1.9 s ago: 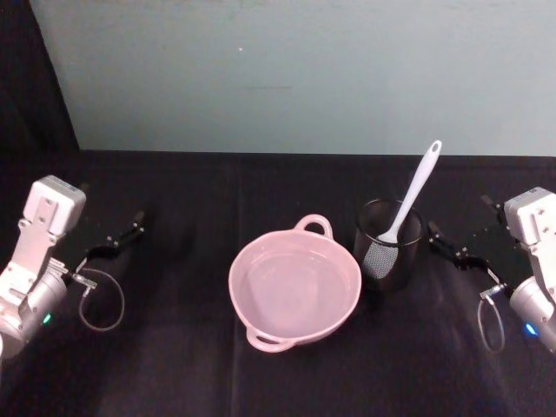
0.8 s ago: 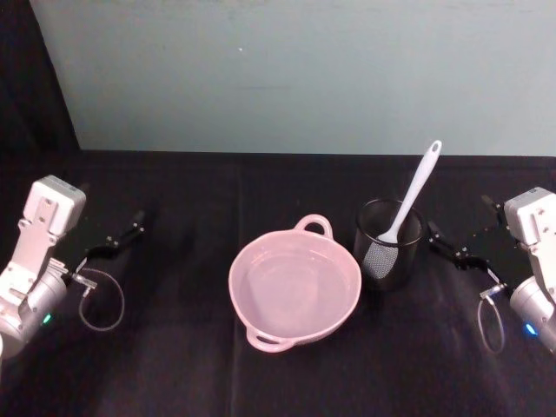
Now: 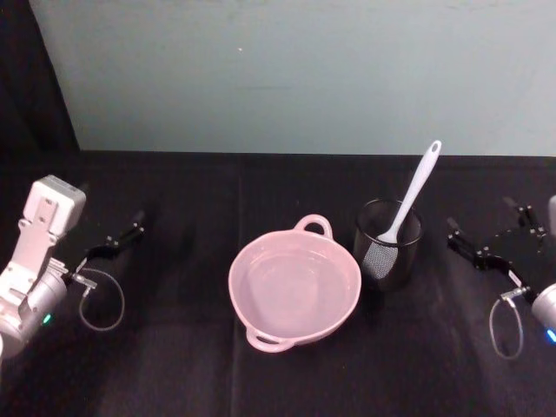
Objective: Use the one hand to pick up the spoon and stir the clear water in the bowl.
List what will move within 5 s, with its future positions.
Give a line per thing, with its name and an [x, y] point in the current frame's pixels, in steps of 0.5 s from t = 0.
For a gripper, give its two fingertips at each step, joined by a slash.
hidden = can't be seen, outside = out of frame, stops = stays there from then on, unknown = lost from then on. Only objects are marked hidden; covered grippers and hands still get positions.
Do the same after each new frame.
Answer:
white spatula spoon: [402, 214] [402, 214] [402, 214] [402, 214] [402, 214] [402, 212] [402, 197] [399, 169] [395, 141] [393, 141] [380, 144]
robot's right gripper: [452, 227]/[505, 206] [442, 212]/[489, 201] [416, 177]/[444, 184] [407, 163]/[427, 175] [404, 162]/[417, 169] [411, 167]/[417, 167] [412, 150]/[417, 148] [396, 106]/[402, 102] [394, 94]/[399, 90] [394, 95]/[399, 90] [387, 97]/[393, 92]

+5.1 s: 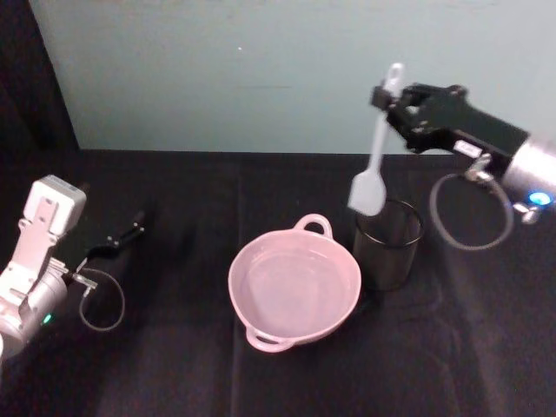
white spatula spoon: [377, 145] [288, 193] [279, 222] [284, 229] [286, 232] [285, 233] [273, 240] [281, 230] [302, 230] [301, 243] [311, 230]
robot's right gripper: [372, 101]/[377, 96] [277, 157]/[282, 151] [268, 190]/[273, 183] [271, 202]/[275, 195] [278, 198]/[283, 191] [274, 200]/[279, 194] [257, 212]/[262, 205] [271, 191]/[276, 186] [301, 190]/[306, 184] [266, 220]/[271, 214] [259, 201]/[264, 196]

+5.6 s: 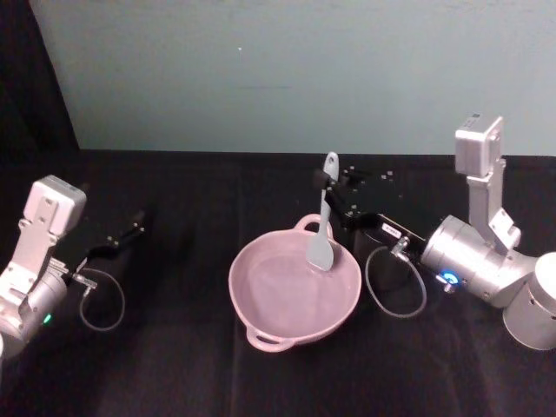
white spatula spoon: [324, 215] [298, 242] [258, 241] [284, 223] [307, 228] [270, 248] [273, 248] [277, 248] [279, 246] [274, 235] [294, 224]
robot's right gripper: [318, 179]/[323, 174] [287, 208]/[292, 202] [247, 207]/[252, 201] [279, 186]/[285, 180] [297, 195]/[302, 189] [248, 215]/[253, 209] [261, 197]/[266, 192] [292, 194]/[298, 189] [250, 224]/[254, 217] [247, 205]/[252, 199] [293, 182]/[298, 178]

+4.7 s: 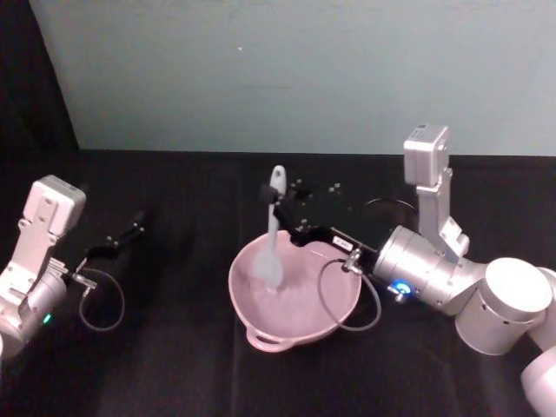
white spatula spoon: [272, 231] [309, 219] [292, 246] [281, 238] [290, 231] [303, 236] [268, 256] [260, 248] [278, 246] [295, 243] [255, 257]
robot's right gripper: [267, 193]/[272, 188] [300, 184]/[305, 179] [272, 218]/[277, 211] [241, 217]/[246, 211] [283, 195]/[289, 190] [292, 206]/[297, 200] [245, 236]/[250, 229] [242, 218]/[247, 212] [286, 199]/[292, 193] [273, 220]/[278, 213] [225, 236]/[230, 229]

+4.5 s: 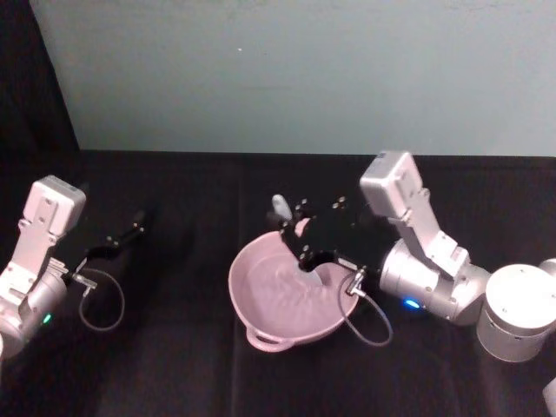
white spatula spoon: [295, 243] [255, 257] [258, 221] [324, 135] [351, 155] [378, 176] [387, 204] [389, 216] [396, 217] [403, 218] [407, 218]
robot's right gripper: [273, 220]/[278, 213] [225, 236]/[230, 229] [242, 188]/[247, 181] [311, 95]/[317, 88] [378, 92]/[384, 87] [381, 134]/[386, 130] [388, 161]/[393, 159] [394, 171]/[398, 170] [394, 178]/[407, 175] [395, 193]/[424, 185] [415, 185]/[453, 173]

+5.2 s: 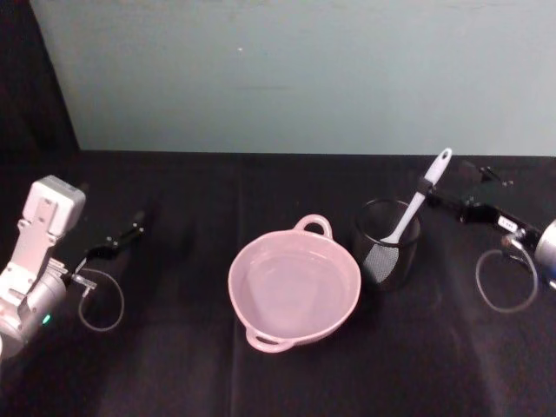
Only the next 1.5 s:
robot's right gripper: [422, 189]/[462, 171] [453, 208]/[502, 182] [448, 230]/[497, 203] [448, 231]/[497, 205]

